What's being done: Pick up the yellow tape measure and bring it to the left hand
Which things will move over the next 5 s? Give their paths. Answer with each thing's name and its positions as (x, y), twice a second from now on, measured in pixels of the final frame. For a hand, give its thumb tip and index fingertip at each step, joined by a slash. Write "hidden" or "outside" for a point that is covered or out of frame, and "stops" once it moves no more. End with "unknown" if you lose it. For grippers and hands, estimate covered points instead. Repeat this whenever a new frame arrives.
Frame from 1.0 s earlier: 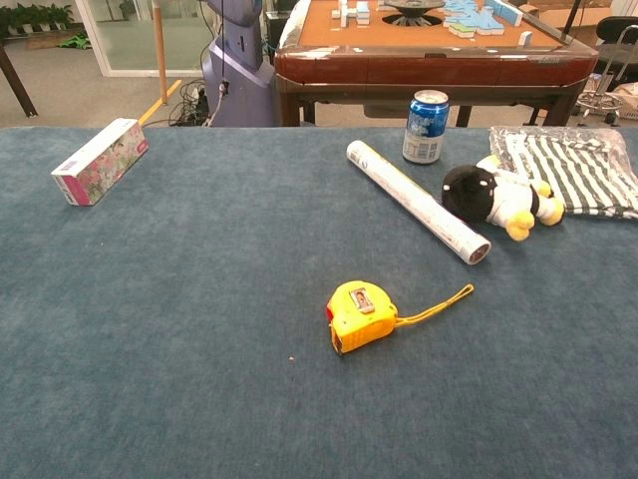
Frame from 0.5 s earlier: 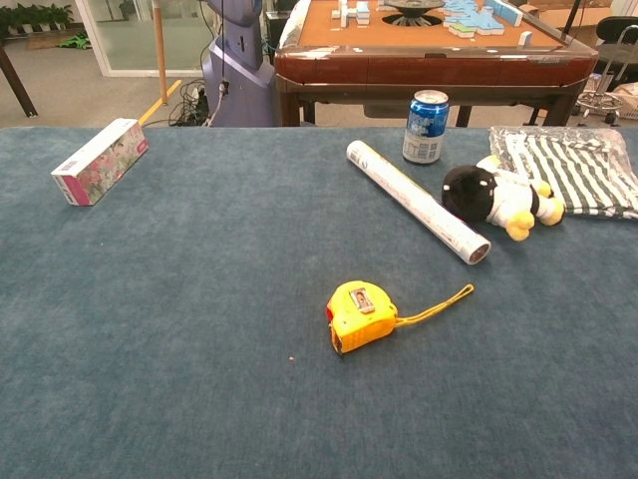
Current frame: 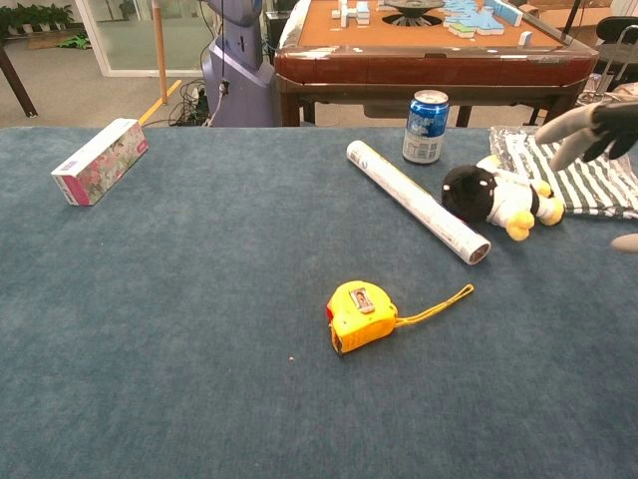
yellow tape measure: (361, 315) (361, 315) (361, 315) (361, 315) (361, 315) (358, 307) (341, 264) (300, 203) (243, 177) (215, 171) (189, 169)
left robot hand: outside outside outside outside outside outside outside outside (55, 180)/(68, 72) (98, 190)/(109, 87) (125, 190)/(132, 91)
right robot hand: (614, 243)/(538, 139) (462, 305)/(390, 221) (401, 330)/(335, 255) (391, 344)/(326, 274) (388, 342)/(329, 279) (378, 326)/(332, 278) (358, 286)/(320, 233) (314, 227)/(289, 171) (254, 202)/(241, 145) (225, 198)/(221, 139) (198, 198)/(197, 137)

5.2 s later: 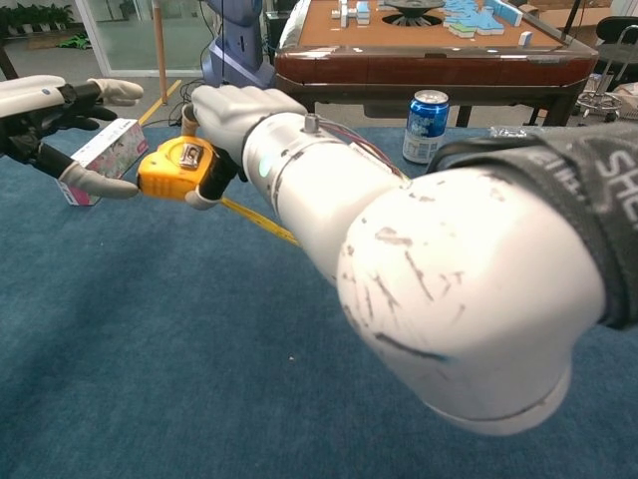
yellow tape measure: (178, 169) (167, 169) (163, 174) (163, 177) (170, 177) (179, 176) (182, 175) (184, 175) (190, 175) (197, 178) (214, 184)
left robot hand: (136, 191)/(141, 92) (143, 193)/(148, 96) (144, 193)/(147, 98) (140, 194)/(141, 101) (131, 191)/(135, 111) (117, 182)/(127, 134) (103, 172)/(114, 153) (98, 167)/(110, 162) (94, 165)/(105, 165) (83, 158)/(98, 162) (73, 158)/(90, 161)
right robot hand: (187, 198)/(187, 137) (178, 198)/(179, 138) (174, 201)/(176, 141) (174, 204)/(177, 144) (181, 203)/(183, 144) (187, 201)/(189, 144) (190, 199)/(193, 143) (192, 199)/(195, 143) (198, 199)/(200, 144) (205, 201)/(205, 147) (223, 206)/(219, 152)

